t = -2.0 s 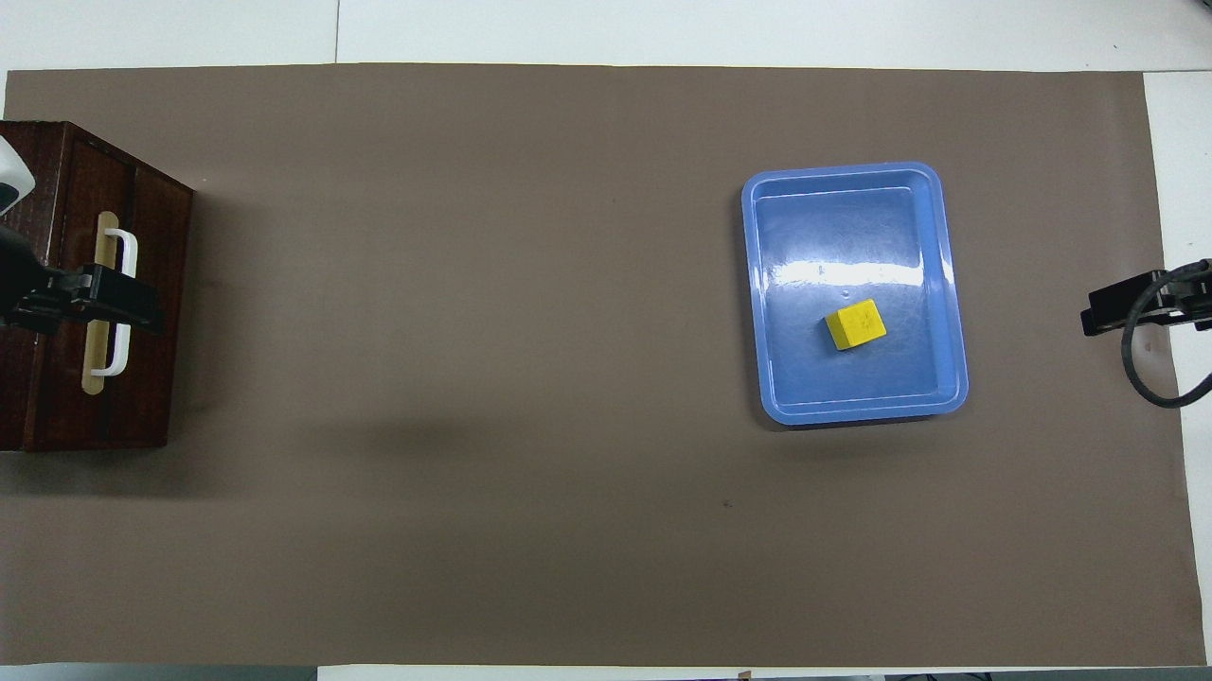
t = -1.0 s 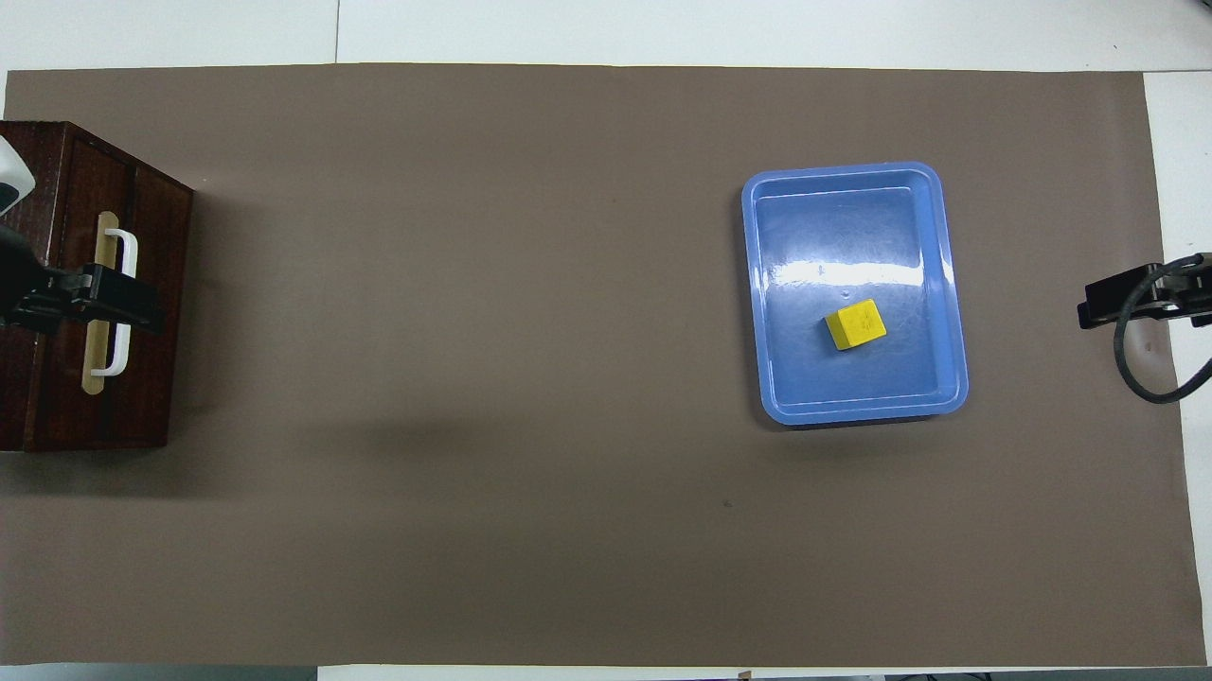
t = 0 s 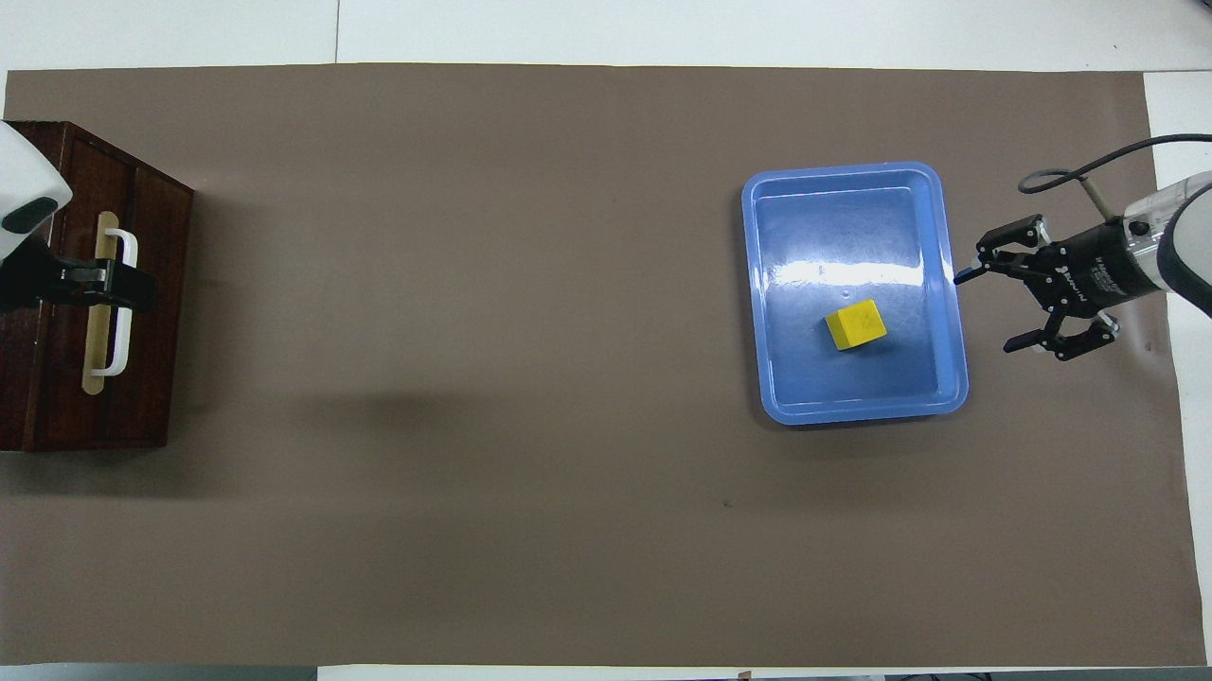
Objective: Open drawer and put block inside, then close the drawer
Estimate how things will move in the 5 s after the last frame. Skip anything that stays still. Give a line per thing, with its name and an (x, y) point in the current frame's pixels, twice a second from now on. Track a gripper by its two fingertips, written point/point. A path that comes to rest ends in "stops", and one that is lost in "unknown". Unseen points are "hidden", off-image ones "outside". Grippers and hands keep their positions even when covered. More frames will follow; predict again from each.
yellow block: (856, 323) (856, 323) (856, 323) (856, 323) (856, 323) (856, 323) (856, 323) (856, 323) (854, 320) (824, 277) (671, 254)
wooden drawer with white handle: (57, 295) (57, 295) (57, 295) (57, 295) (103, 294) (133, 294) stops
robot's left gripper: (136, 299)/(30, 295) (157, 292)/(58, 272) (196, 286)/(106, 264) (199, 294)/(114, 273) (265, 278)/(182, 269) (328, 285)/(249, 276) (296, 262)/(204, 265) (337, 278)/(254, 328) (429, 313)/(388, 397) (456, 289)/(453, 375) (468, 273)/(478, 356)
robot's right gripper: (1003, 343)/(956, 281) (946, 345)/(912, 283) (907, 345)/(877, 285) (898, 341)/(867, 280) (895, 339)/(865, 278) (883, 344)/(851, 284) (881, 348)/(849, 288) (873, 342)/(848, 296) (868, 335)/(849, 300) (843, 287)/(826, 246) (679, 276)/(666, 231)

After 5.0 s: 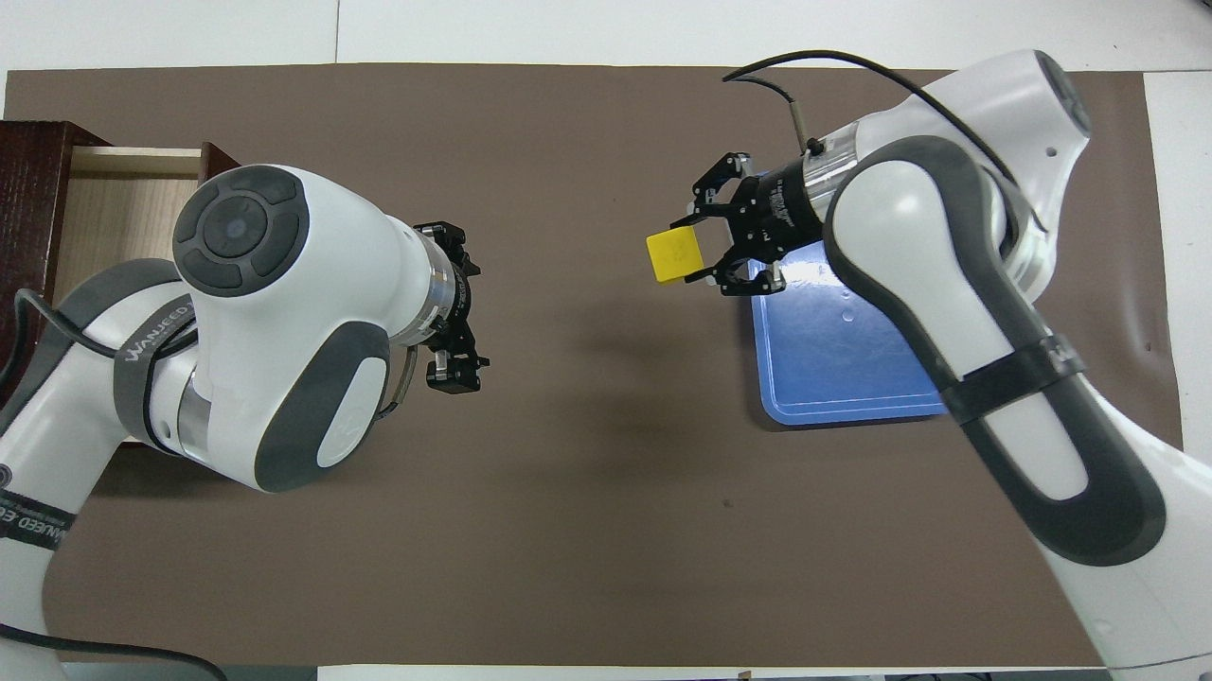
yellow block: (674, 253) (608, 258) (591, 261) hidden hidden (579, 263) (399, 238) (178, 247) (123, 296) (130, 304) hidden
robot's left gripper: (467, 272)/(476, 356) (530, 271)/(551, 350) (557, 237)/(580, 313) (572, 239)/(590, 303) (575, 245)/(588, 292) (565, 239)/(578, 285) (423, 211)/(427, 263) (115, 219)/(103, 275) (128, 280)/(119, 330) (189, 250)/(173, 333) (248, 272)/(229, 349)
robot's right gripper: (685, 275)/(672, 230) (619, 282)/(612, 235) (601, 285)/(596, 239) (603, 285)/(597, 239) (604, 285)/(598, 239) (614, 293)/(609, 216) (671, 269)/(669, 189) (814, 283)/(797, 198) (963, 332)/(913, 255) (1108, 336)/(1021, 299) (1203, 328)/(1100, 324)

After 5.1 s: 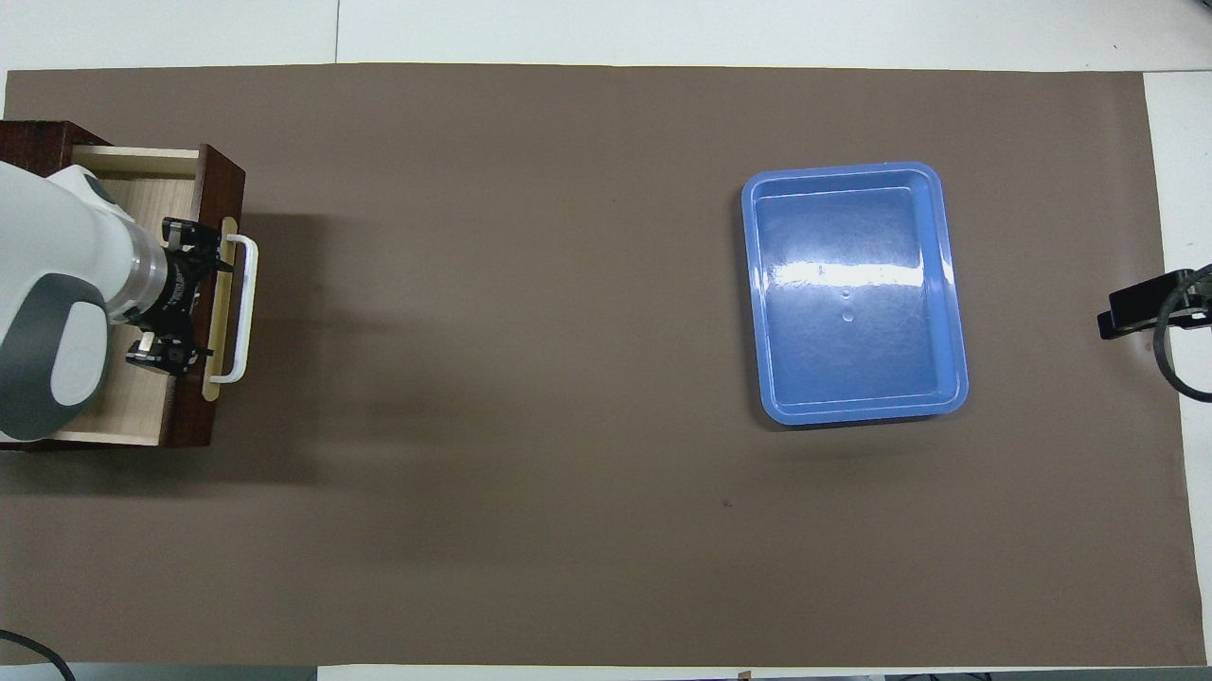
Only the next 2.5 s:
wooden drawer with white handle: (134, 297) (67, 295) (57, 295) stops
robot's left gripper: (218, 268)/(200, 345) (94, 267)/(73, 345) (118, 268)/(72, 343) (159, 321)/(59, 360) (171, 316)/(69, 335) (162, 315)/(59, 330)
robot's right gripper: outside/(1109, 326) (1197, 295)/(1095, 298) (1176, 295)/(1079, 298) stops

